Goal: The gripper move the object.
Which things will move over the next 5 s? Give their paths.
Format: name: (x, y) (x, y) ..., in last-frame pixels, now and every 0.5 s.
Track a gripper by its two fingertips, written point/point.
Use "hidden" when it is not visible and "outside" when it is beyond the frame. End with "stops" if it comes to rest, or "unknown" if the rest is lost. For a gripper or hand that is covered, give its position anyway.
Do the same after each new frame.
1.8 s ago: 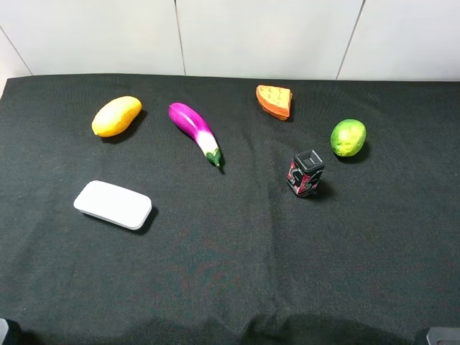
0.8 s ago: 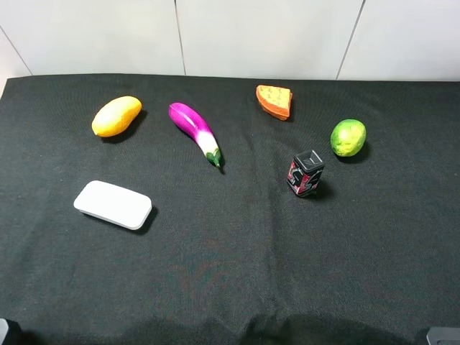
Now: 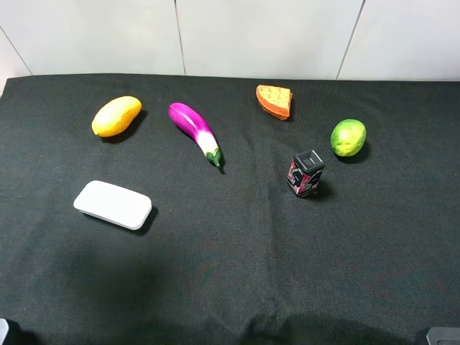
yellow mango: (116, 116) (116, 116) (116, 116) (116, 116) (116, 116) (116, 116) (116, 116) (116, 116) (114, 112) (106, 98) (102, 87)
black robot gripper: outside (0, 83)/(36, 87) (16, 83)/(67, 87) (44, 91)/(96, 97) (82, 106)/(126, 116) (97, 118)/(134, 126) (103, 115)/(131, 126) (105, 114)/(129, 125) (103, 110)/(127, 122) (95, 98)/(122, 110) (90, 88)/(120, 99)

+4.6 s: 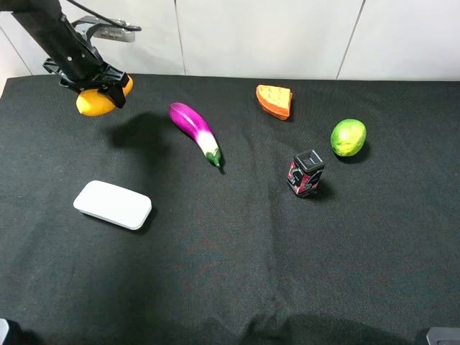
yellow mango: (104, 94) (101, 84) (123, 84) (160, 92) (191, 106) (216, 121) (229, 139) (238, 158) (248, 178) (252, 185) (253, 187)
black robot gripper: (93, 94)/(121, 106) (89, 85)/(120, 96) (110, 85)/(142, 96) (147, 94)/(179, 105) (177, 109)/(211, 120) (200, 125)/(237, 135) (212, 142)/(250, 152) (220, 160)/(260, 169) (228, 177)/(267, 185) (232, 185)/(270, 192) (234, 186)/(272, 193)

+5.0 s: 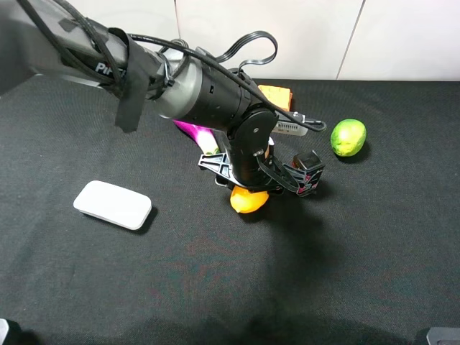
black robot gripper: (234, 186)/(272, 193) (230, 188)/(279, 193) (228, 182)/(288, 191) (229, 173)/(293, 185) (225, 159)/(290, 173) (207, 134)/(275, 156) (183, 105)/(254, 136) (155, 78)/(231, 118) (18, 90)/(142, 128) (3, 171)/(39, 195) outside

